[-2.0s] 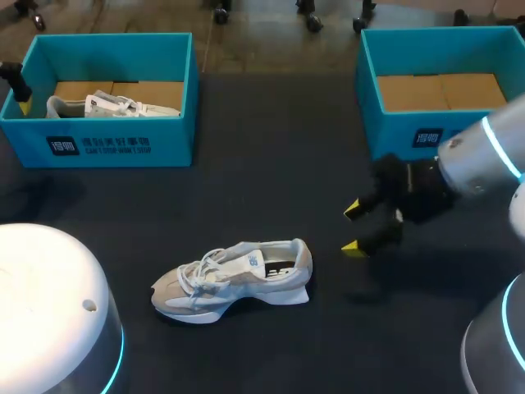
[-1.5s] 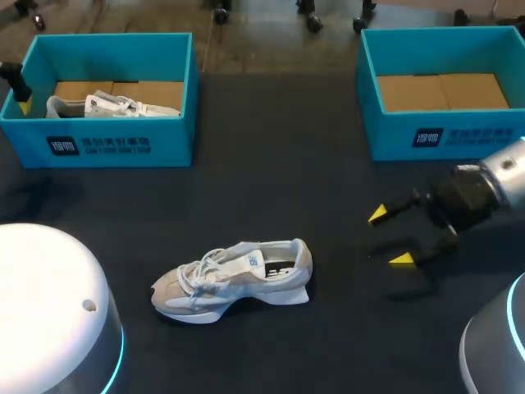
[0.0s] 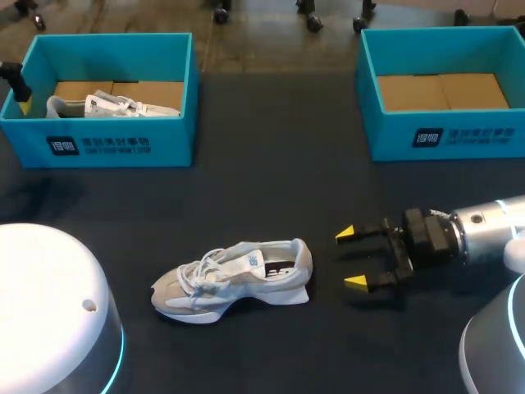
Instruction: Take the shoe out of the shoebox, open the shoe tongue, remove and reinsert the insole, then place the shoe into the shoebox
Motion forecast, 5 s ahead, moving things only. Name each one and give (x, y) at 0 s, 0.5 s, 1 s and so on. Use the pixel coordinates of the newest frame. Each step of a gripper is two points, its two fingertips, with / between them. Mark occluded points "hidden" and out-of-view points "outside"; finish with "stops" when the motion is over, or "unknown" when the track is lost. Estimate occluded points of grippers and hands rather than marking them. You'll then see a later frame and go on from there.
robot's left gripper: (24, 111)/outside (24, 111)/outside (24, 111)/outside (24, 111)/outside (24, 111)/outside (24, 111)/outside (24, 111)/outside (24, 111)/outside (24, 111)/outside (44, 123)/outside (56, 139)/(7, 154)
robot's right gripper: (344, 282)/(337, 244) (327, 286)/(321, 249) (305, 289)/(299, 251) (294, 290)/(286, 252) (285, 293)/(276, 255) (283, 295)/(275, 258) (281, 291)/(276, 258) (282, 295)/(281, 261) stops

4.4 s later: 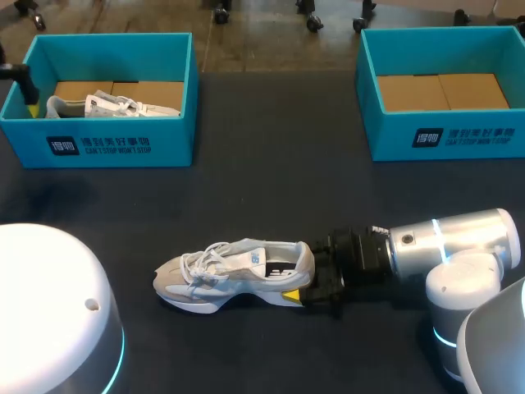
robot's left gripper: (33, 115)/outside (57, 138)/(7, 151) (75, 157)/(36, 181) (75, 165)/(56, 192) (102, 193)/(110, 218) (107, 207)/(138, 224) (136, 228)/(184, 232) (158, 234)/(208, 234) (192, 242)/(241, 242) (208, 245)/(257, 249) (218, 251)/(264, 257)

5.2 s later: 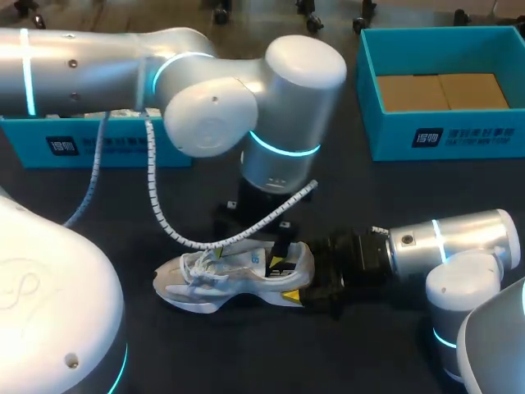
robot's left gripper: (221, 255)/(267, 261) (219, 257)/(263, 266) (222, 258)/(250, 264) (225, 254)/(237, 256) (207, 253)/(210, 253) (185, 253)/(188, 253) (169, 264)/(172, 264) (155, 254)/(179, 248) (168, 216)/(205, 215) (213, 203)/(221, 208) (226, 207)/(226, 208)

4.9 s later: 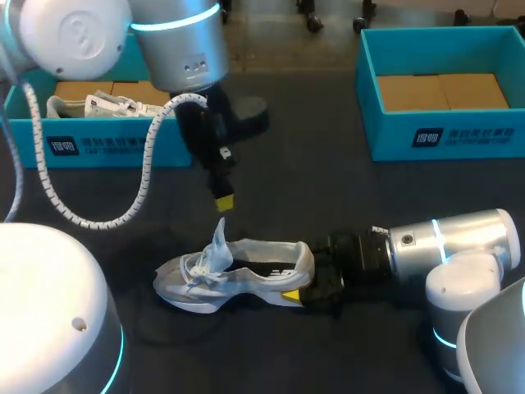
robot's left gripper: (226, 208)/(226, 208) (247, 217)/(247, 217) (275, 238)/(275, 238) (274, 240)/(274, 241) (273, 261)/(273, 261) (267, 267)/(267, 268) (253, 280)/(253, 281) (243, 285)/(243, 291) (250, 278)/(250, 293) (250, 271)/(250, 275) (253, 264)/(253, 266)

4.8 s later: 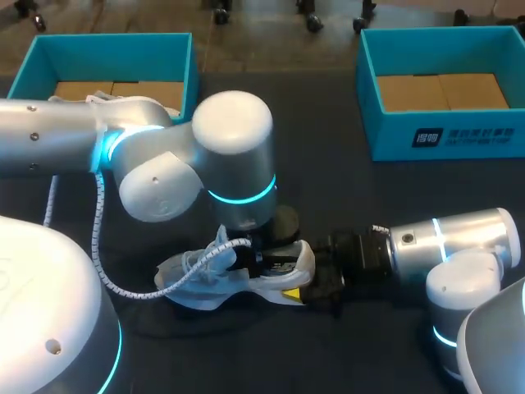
blue and black insole: (236, 273) (237, 269) (238, 264) (240, 254) (244, 260) (246, 261) (248, 260) (250, 259) (254, 257) stops
robot's left gripper: (253, 268)/(253, 271) (251, 256)/(251, 257) (243, 249)/(243, 250) (244, 246)/(244, 249) (257, 239)/(258, 258) (265, 252)/(268, 274) (270, 251)/(274, 273) (281, 257)/(281, 259) (286, 240)/(287, 242) (277, 236)/(291, 266) (273, 242)/(283, 263)

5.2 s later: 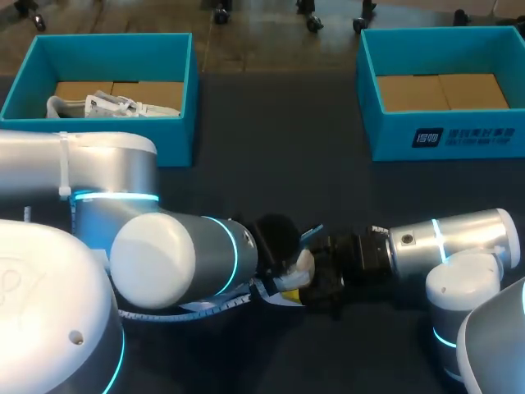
blue and black insole: (256, 257) (268, 249) (299, 228) (331, 192) (326, 165) (323, 113) (295, 94) (274, 61) (238, 59) (229, 63) (227, 63)
robot's left gripper: (272, 244)/(280, 260) (289, 245)/(290, 247) (320, 220)/(321, 222) (359, 180)/(360, 182) (346, 167)/(347, 169) (345, 94)/(345, 96) (319, 83)/(319, 84) (290, 33)/(290, 35) (250, 26)/(249, 27) (242, 34)/(241, 35) (241, 35)/(241, 36)

